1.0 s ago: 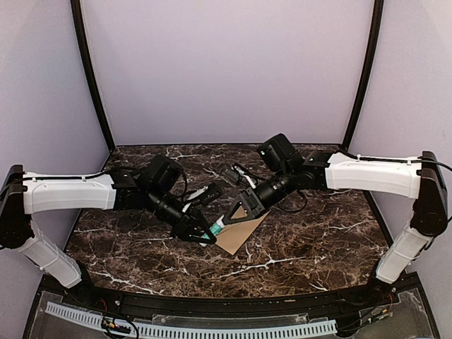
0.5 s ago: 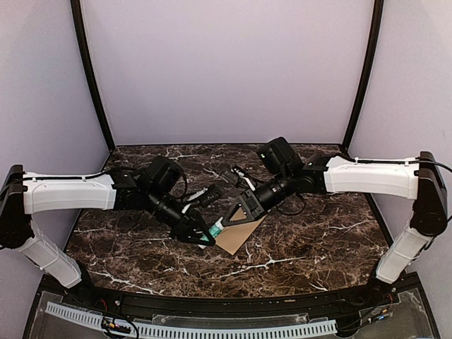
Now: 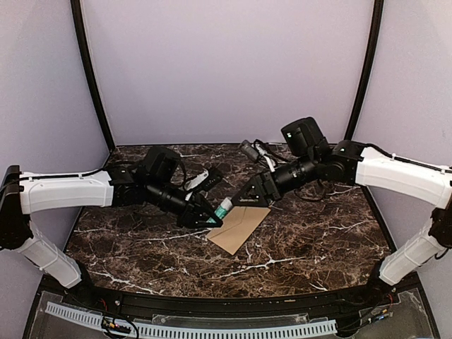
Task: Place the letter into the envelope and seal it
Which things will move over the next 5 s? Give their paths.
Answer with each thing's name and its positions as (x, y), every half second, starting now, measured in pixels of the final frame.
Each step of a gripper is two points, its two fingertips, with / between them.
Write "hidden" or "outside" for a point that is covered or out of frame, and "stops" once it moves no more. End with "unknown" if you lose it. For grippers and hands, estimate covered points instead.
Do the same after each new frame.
white and green glue stick: (220, 213) (214, 180) (215, 171) (219, 172) (220, 169) (262, 162) (272, 179) (272, 189) (272, 192) stops
robot's left gripper: (220, 220)/(221, 224) (217, 188)/(220, 191) (220, 176)/(223, 179) (222, 178)/(225, 181) (219, 176)/(227, 183) (206, 177)/(219, 186) (194, 176)/(208, 181) (191, 178)/(205, 182) stops
robot's right gripper: (233, 203)/(243, 197) (248, 177)/(263, 175) (222, 173)/(233, 172) (212, 169)/(218, 169) (213, 168)/(217, 168) (256, 158)/(262, 157) (271, 177)/(277, 176) (270, 185)/(276, 184) (270, 187)/(275, 186) stops

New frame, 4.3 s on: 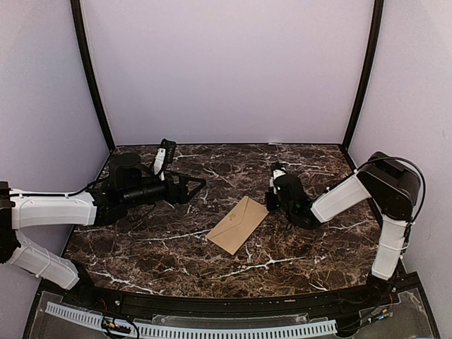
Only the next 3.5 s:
robot's left gripper: (190, 177)/(205, 182) (190, 179)/(205, 184) (189, 180)/(203, 185) (188, 181)/(202, 185) (186, 181)/(200, 184) (143, 175)/(160, 171) (96, 181)/(114, 172) (84, 179)/(105, 170)
robot's right gripper: (270, 188)/(275, 187) (271, 190)/(276, 189) (272, 193)/(281, 191) (271, 194)/(286, 191) (271, 183)/(290, 182) (296, 169)/(317, 175) (342, 157)/(363, 165) (353, 166)/(377, 172)

